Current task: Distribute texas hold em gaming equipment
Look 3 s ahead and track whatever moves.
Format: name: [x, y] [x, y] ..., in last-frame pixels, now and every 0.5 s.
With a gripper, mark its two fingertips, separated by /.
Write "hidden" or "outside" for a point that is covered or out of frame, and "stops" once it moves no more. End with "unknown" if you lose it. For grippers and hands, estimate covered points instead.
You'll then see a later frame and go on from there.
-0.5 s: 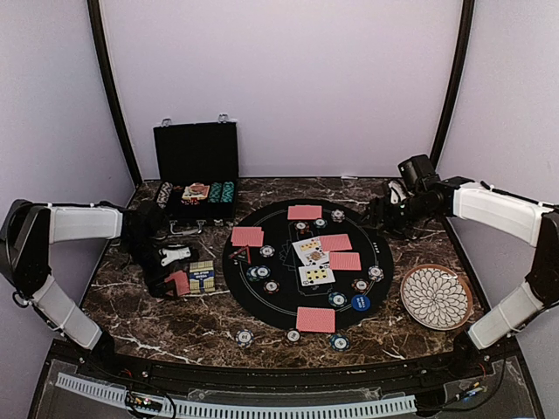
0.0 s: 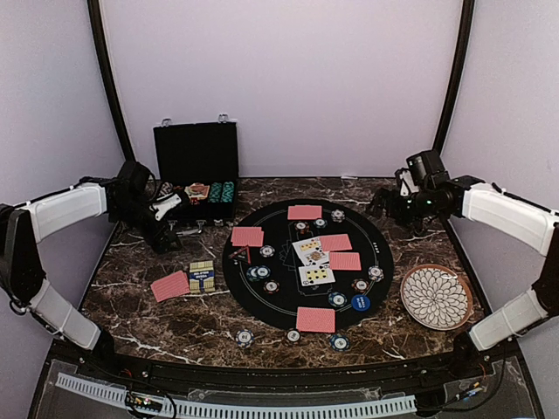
robot's left gripper: [165, 225]/[180, 248] [149, 225]/[175, 237] [138, 219]/[167, 226] [134, 228]/[163, 233] [129, 221]/[159, 225] stops
robot's right gripper: [368, 210]/[396, 221] [417, 223]/[447, 232] [438, 226]/[467, 238] [439, 219]/[467, 231] [436, 214]/[465, 224] [433, 214]/[462, 222] [432, 213]/[460, 221]

